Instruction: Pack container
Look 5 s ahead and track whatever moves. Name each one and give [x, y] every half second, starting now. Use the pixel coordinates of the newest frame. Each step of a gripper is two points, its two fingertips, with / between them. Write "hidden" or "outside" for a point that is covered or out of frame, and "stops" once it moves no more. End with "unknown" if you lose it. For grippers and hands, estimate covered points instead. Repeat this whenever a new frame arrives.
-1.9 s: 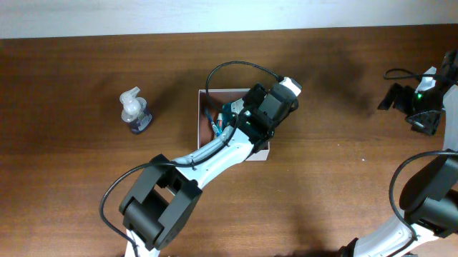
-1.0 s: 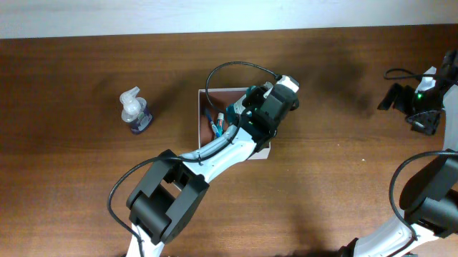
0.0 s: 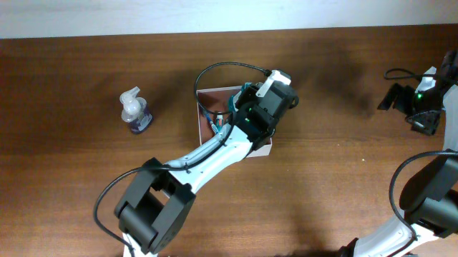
teal mouthwash bottle: [243, 101] hidden hidden hidden hidden hidden [250, 106] hidden hidden hidden hidden
robot's left gripper: [252, 86]/[262, 91] [260, 89]/[271, 92] [247, 83]/[259, 85] [248, 80]/[264, 83] [247, 83]/[263, 87] [266, 83]/[282, 92] [269, 75]/[286, 86] [260, 72]/[277, 82] [264, 74]/[274, 80] [265, 74]/[274, 79] [265, 71]/[273, 76]

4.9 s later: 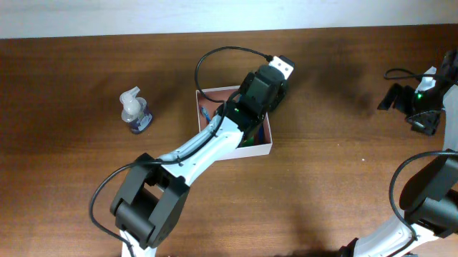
robot's left gripper: [265, 72]/[273, 78] [264, 75]/[273, 81] [269, 70]/[279, 75] [270, 76]/[280, 81] [261, 81]/[270, 85] [272, 75]/[281, 80] [268, 76]/[277, 81] [266, 81]/[277, 87] [264, 78]/[281, 88] [209, 52]/[235, 61] [121, 67]/[157, 68]

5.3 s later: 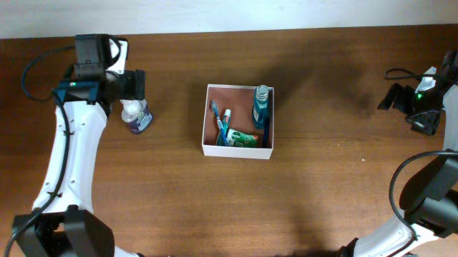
purple soap pump bottle: [136, 112] [136, 112] [135, 116] [172, 94] [210, 89] [232, 93] [236, 98] [241, 103] stops
robot's left gripper: [104, 80]/[139, 83] [127, 99]/[149, 105] [137, 96]/[142, 98] [177, 73]/[183, 75] [216, 62]/[222, 64] [232, 68]/[239, 69] [239, 76]/[245, 77] [241, 82]/[249, 83] [235, 77]/[257, 80] [217, 66]/[245, 69] [187, 34]/[232, 41]

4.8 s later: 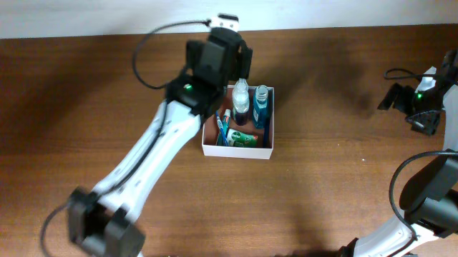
robot's left gripper: [201, 41]/[240, 47] [166, 72]/[211, 80] [89, 112]/[137, 99] [88, 135]/[129, 125] [98, 161]/[136, 153] [106, 169]/[142, 161] stops
robot's right gripper: [380, 107]/[410, 126] [380, 107]/[410, 125] [380, 107]/[410, 126] [380, 107]/[410, 126] [380, 107]/[410, 126] [380, 107]/[410, 126] [380, 107]/[410, 126] [378, 107]/[408, 125] [320, 83]/[363, 82] [324, 111]/[368, 102] [313, 155]/[351, 145]

